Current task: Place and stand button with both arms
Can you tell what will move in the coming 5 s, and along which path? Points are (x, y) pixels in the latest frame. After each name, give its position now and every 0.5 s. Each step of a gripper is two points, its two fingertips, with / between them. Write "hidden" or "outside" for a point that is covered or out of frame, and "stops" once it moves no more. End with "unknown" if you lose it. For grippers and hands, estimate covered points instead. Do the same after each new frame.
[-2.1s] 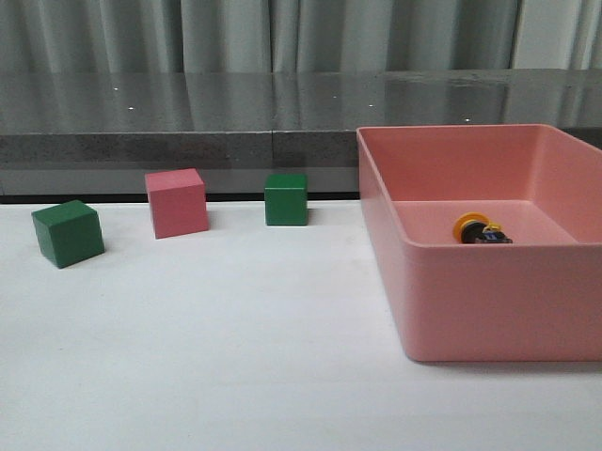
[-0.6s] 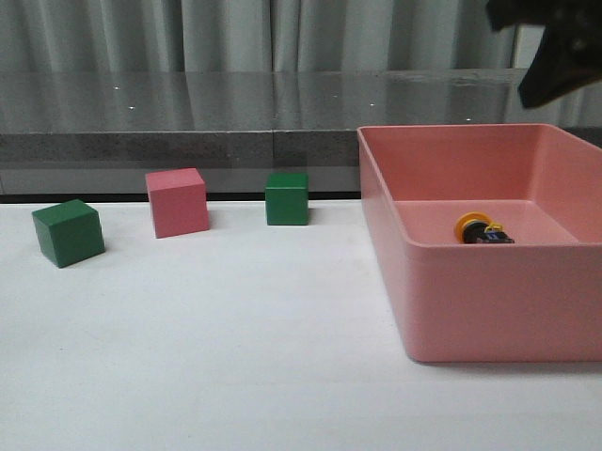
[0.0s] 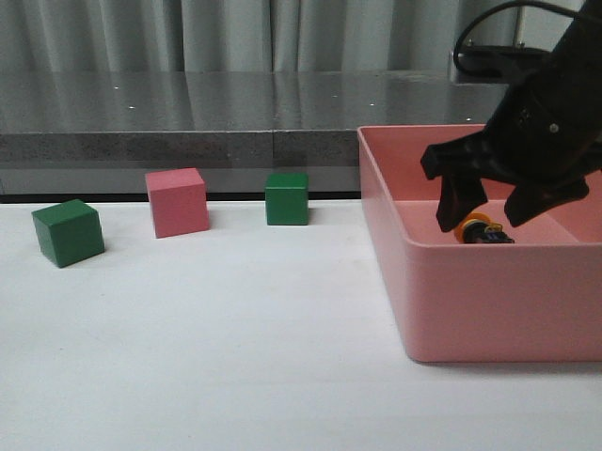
yellow-capped push button: (484, 235) (407, 206) (329, 177) (251, 148) (165, 272) (171, 303) stops
robot's right gripper: (446, 226)/(502, 225) (466, 260)/(496, 259) (431, 108)/(460, 105) (259, 165)/(272, 149) (176, 290)/(185, 266) (174, 316)/(190, 274) (201, 119)/(204, 118) outside outside outside outside

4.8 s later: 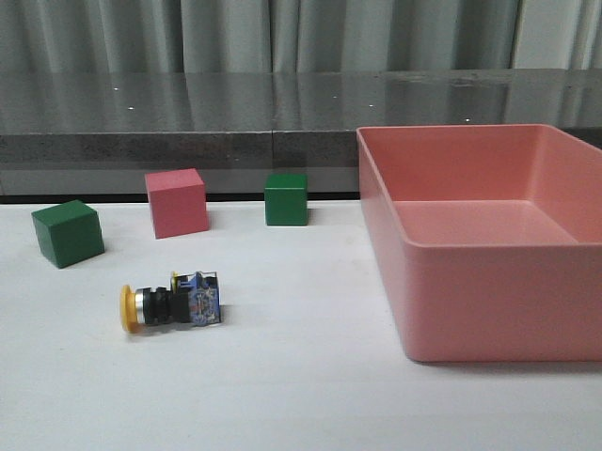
yellow-capped push button: (171, 303) (171, 303) (171, 303) (171, 303) (171, 303) (172, 303) (149, 177) (149, 218) (149, 260) (150, 273) (150, 276)
robot's left gripper: outside outside (104, 156)/(115, 184) (138, 256)/(144, 299) (155, 320)/(161, 358) (163, 322)/(165, 344) (118, 191)/(116, 207) (104, 196)/(88, 218) (142, 237)/(120, 259) (144, 241)/(121, 265) (153, 231)/(118, 265)

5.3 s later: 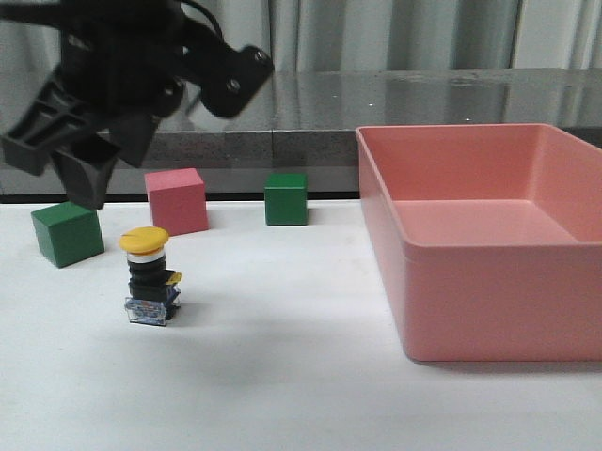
robot's left gripper: (121, 166)/(86, 200) (15, 50)/(15, 50) outside outside stops

